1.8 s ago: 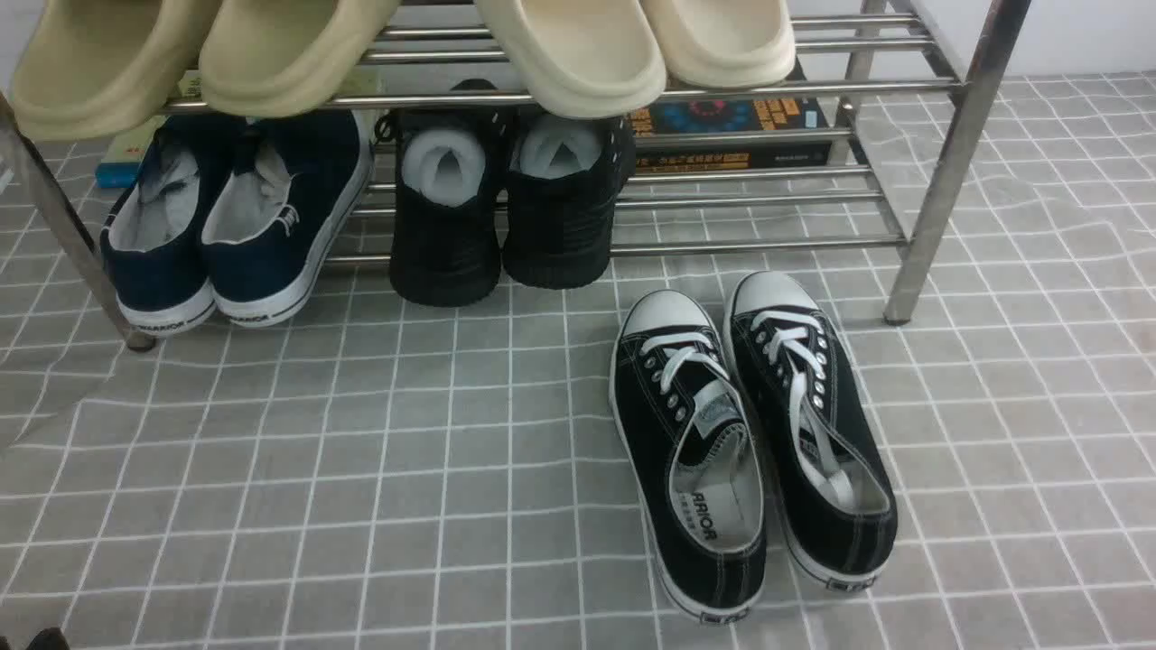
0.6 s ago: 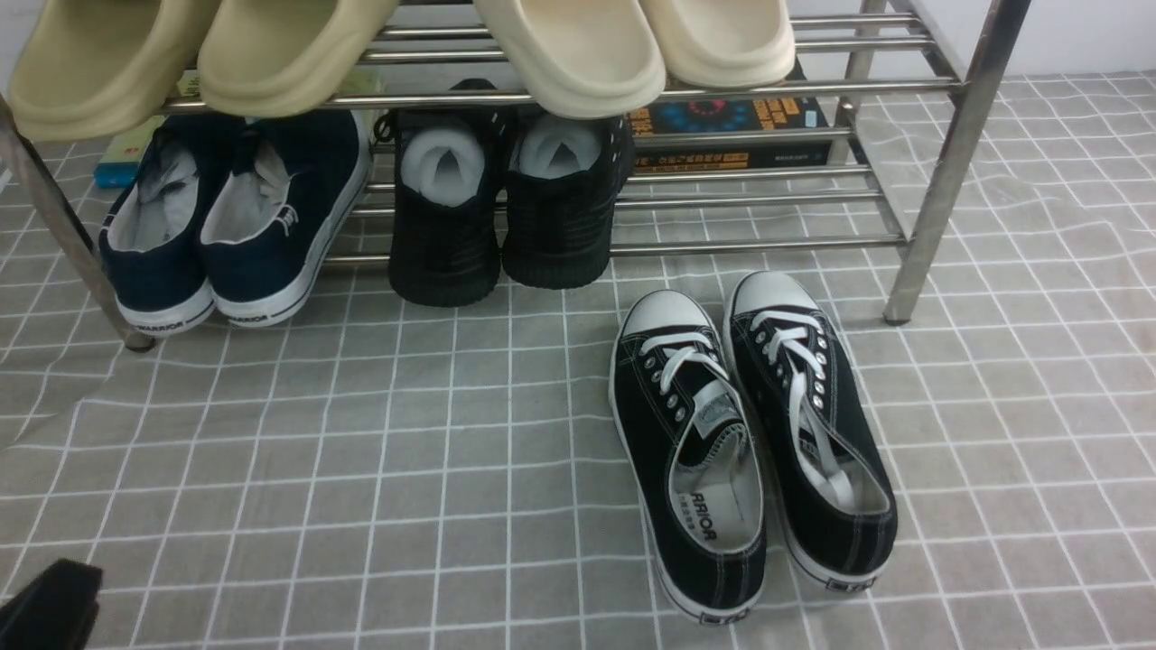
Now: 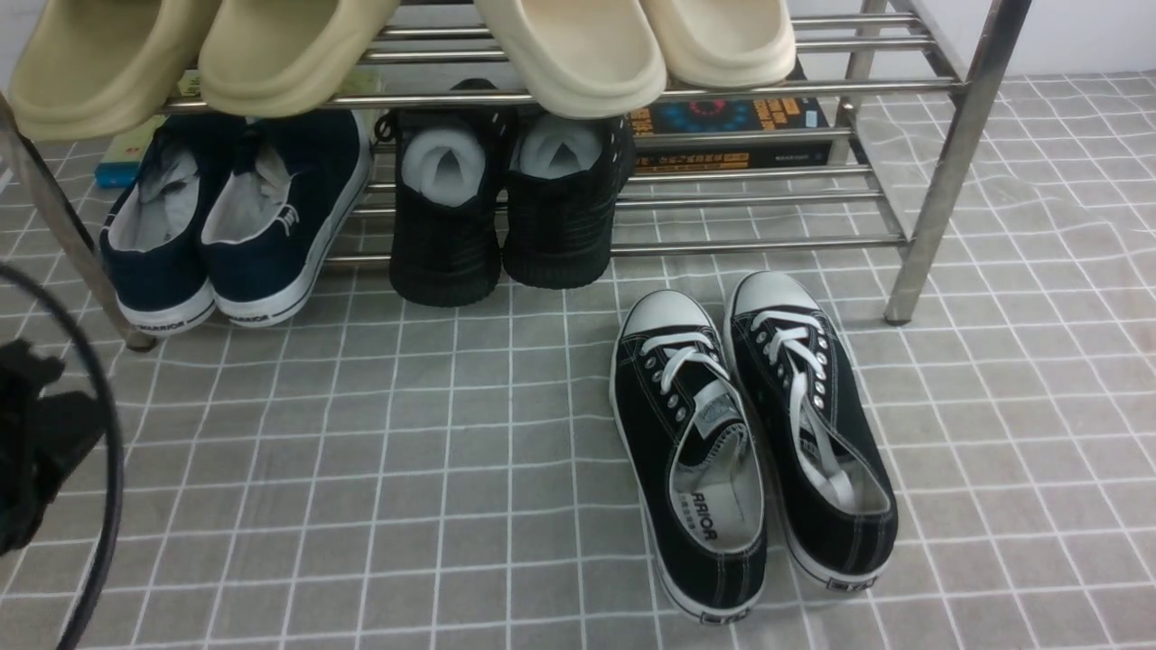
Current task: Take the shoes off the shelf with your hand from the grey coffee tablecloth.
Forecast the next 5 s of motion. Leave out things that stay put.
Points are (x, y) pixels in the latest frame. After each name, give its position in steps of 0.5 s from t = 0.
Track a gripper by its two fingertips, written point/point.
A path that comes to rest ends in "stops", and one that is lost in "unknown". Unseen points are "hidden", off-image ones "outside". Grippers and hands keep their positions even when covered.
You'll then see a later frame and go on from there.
navy slip-on shoe: (168, 222) (168, 222) (168, 222) (152, 245) (131, 274) (88, 410) (75, 503) stops
navy slip-on shoe: (284, 215) (284, 215) (284, 215) (286, 215) (290, 215) (291, 215) (291, 215) (291, 215) (291, 215) (291, 215) (268, 232)
robot's left gripper: (86, 420)/(92, 408) (116, 266)/(150, 198) (95, 278)/(123, 214) (128, 308)/(146, 265) (80, 338)/(85, 331) outside outside outside (232, 260)/(278, 212) (214, 270)/(256, 222) (226, 307)/(255, 263)

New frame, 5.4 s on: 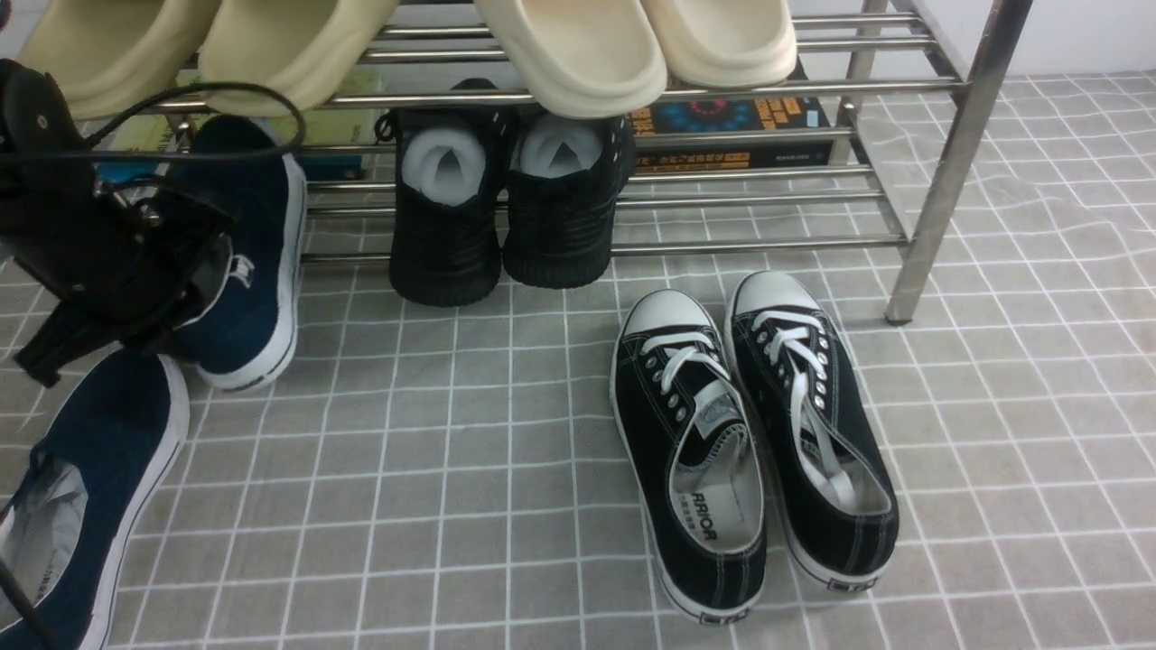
navy slip-on shoe: (237, 255) (235, 354) (233, 453) (229, 492) stops
robot's left gripper: (196, 342)/(200, 338) (145, 458)/(151, 455) (136, 564)/(142, 561) (88, 574)/(144, 552) outside (57, 560)/(57, 560) (64, 591)/(67, 590) outside stops

